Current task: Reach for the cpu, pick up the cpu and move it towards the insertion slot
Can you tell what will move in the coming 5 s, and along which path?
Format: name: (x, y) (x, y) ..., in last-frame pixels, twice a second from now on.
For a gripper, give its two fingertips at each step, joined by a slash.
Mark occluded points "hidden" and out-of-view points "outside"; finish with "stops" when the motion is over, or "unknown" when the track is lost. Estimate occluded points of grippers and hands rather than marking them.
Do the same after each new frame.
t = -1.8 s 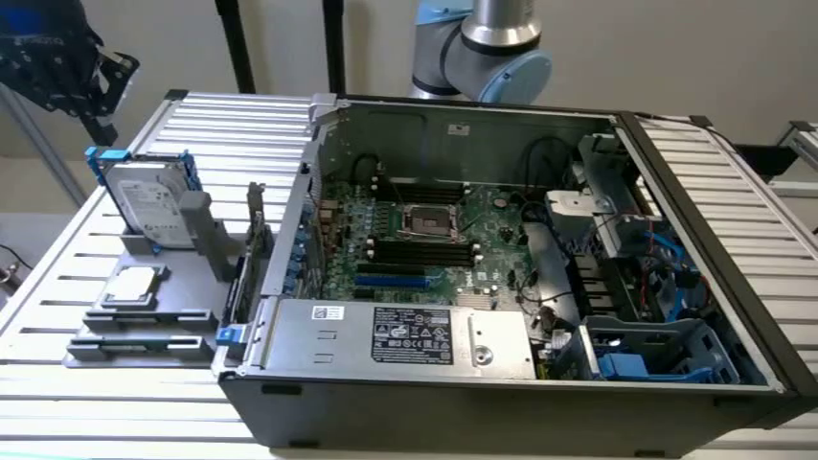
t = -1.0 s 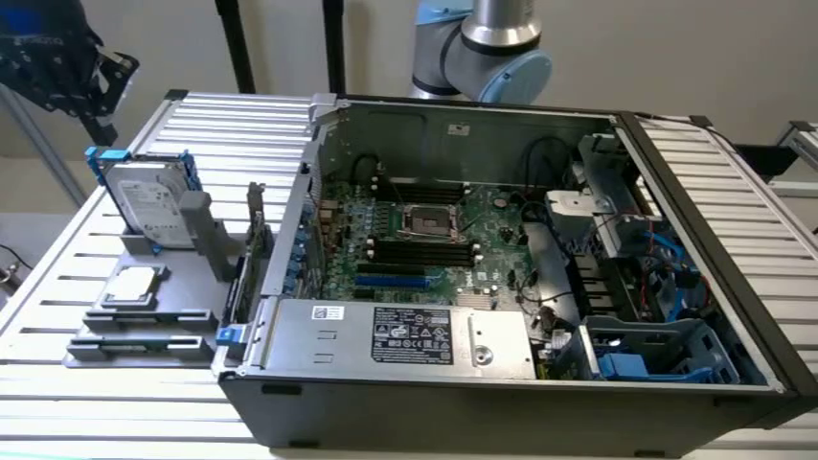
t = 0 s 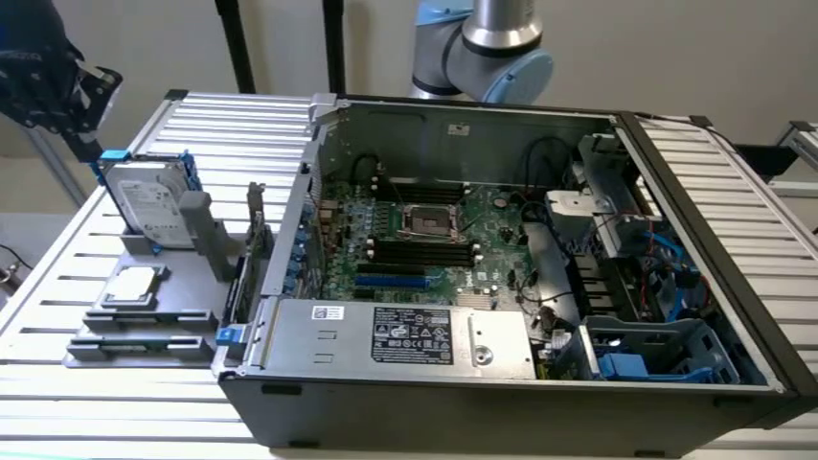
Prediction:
gripper: (92, 154)/(91, 154) (86, 162)/(86, 162) (80, 165)/(79, 165) (75, 167)/(74, 167) (73, 168)/(72, 168) (85, 169)/(60, 168) (98, 174)/(48, 172) (107, 180)/(46, 178) (113, 186)/(47, 183) (116, 192)/(52, 190) (120, 198)/(56, 196)

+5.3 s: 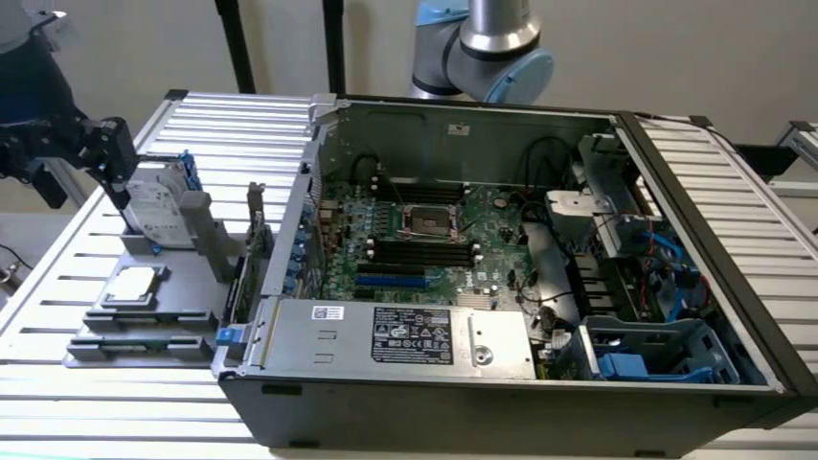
gripper: (122, 201)/(59, 199) (125, 207)/(63, 205) (128, 212)/(67, 211) (131, 218)/(72, 216) (134, 223)/(75, 222) (136, 229)/(78, 228) (139, 236)/(81, 235) (141, 242)/(84, 241) (142, 248)/(87, 247) (144, 254)/(89, 253) (146, 259)/(92, 258)

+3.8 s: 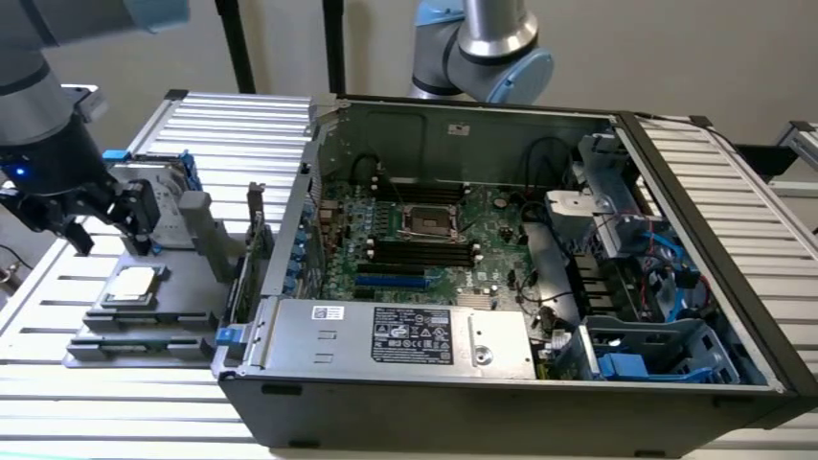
gripper: (142, 246)/(86, 245) (144, 252)/(88, 251) (146, 257)/(91, 256) (147, 262)/(93, 261) (149, 266)/(96, 266) (151, 270)/(99, 270) stops

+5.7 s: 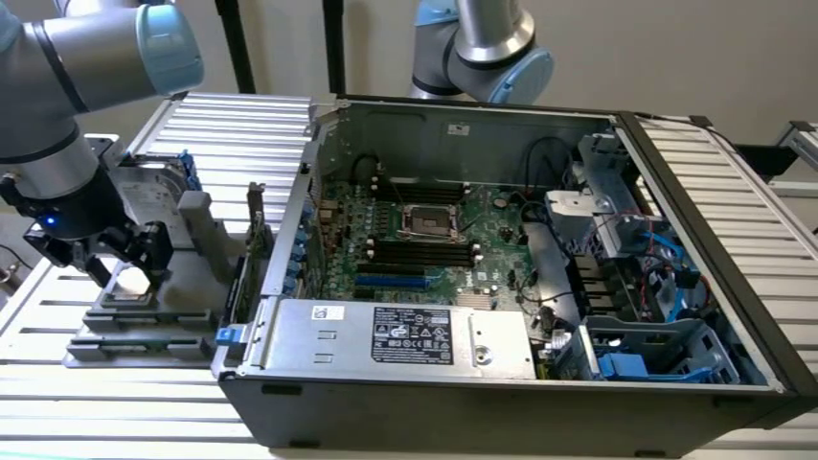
square silver CPU: (132, 285) (132, 285) (132, 285) (132, 285) (132, 285) (132, 284) (131, 283) (130, 282) (129, 280) (126, 276) (120, 266)
gripper: (153, 276)/(102, 276) (154, 276)/(102, 275) (154, 275)/(103, 275) (154, 276)/(103, 275) (154, 276)/(103, 276) (151, 277)/(107, 277) (148, 278)/(111, 277) (148, 277)/(110, 277) (147, 275)/(108, 275) (144, 271)/(105, 270) (139, 261)/(98, 261)

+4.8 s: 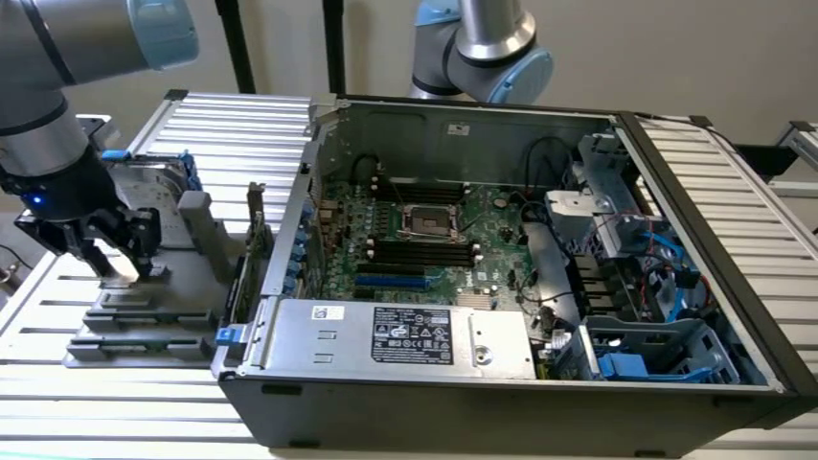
square silver CPU: (123, 271) (115, 259) (112, 247) (113, 234) (123, 220) (135, 206) (151, 190) (171, 184) (192, 180) (212, 176) (233, 172)
gripper: (141, 266)/(101, 265) (136, 255)/(95, 254) (135, 244)/(93, 243) (140, 232)/(96, 231) (150, 220)/(105, 218) (165, 207)/(119, 205) (182, 193)/(134, 191) (201, 185)/(153, 183) (224, 183)/(176, 181) (247, 181)/(200, 178) (270, 179)/(223, 176)

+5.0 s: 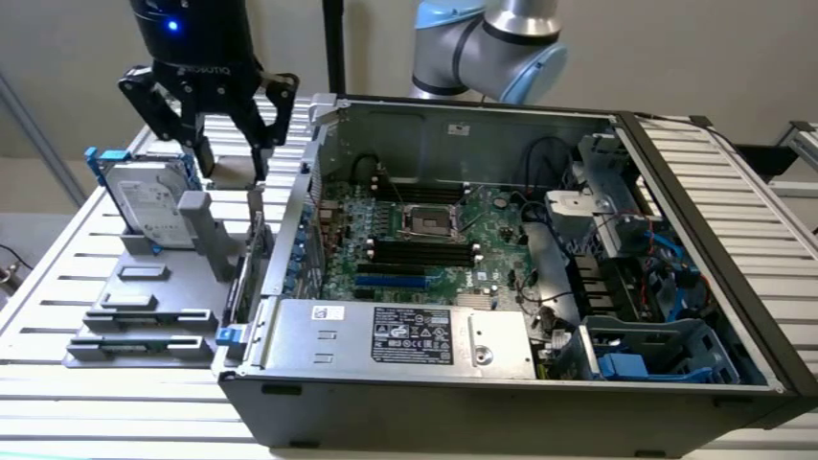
square silver CPU: (233, 172) (258, 172) (283, 171) (307, 170) (332, 169) (351, 165) (367, 160) (381, 154) (394, 149) (404, 145) (414, 141)
gripper: (270, 179)/(223, 176) (293, 178)/(247, 176) (316, 179)/(270, 176) (339, 179)/(294, 176) (361, 179)/(317, 176) (379, 175)/(335, 173) (392, 170)/(350, 167) (405, 165)/(364, 162) (418, 159)/(377, 157) (428, 153)/(389, 150) (435, 146)/(397, 144)

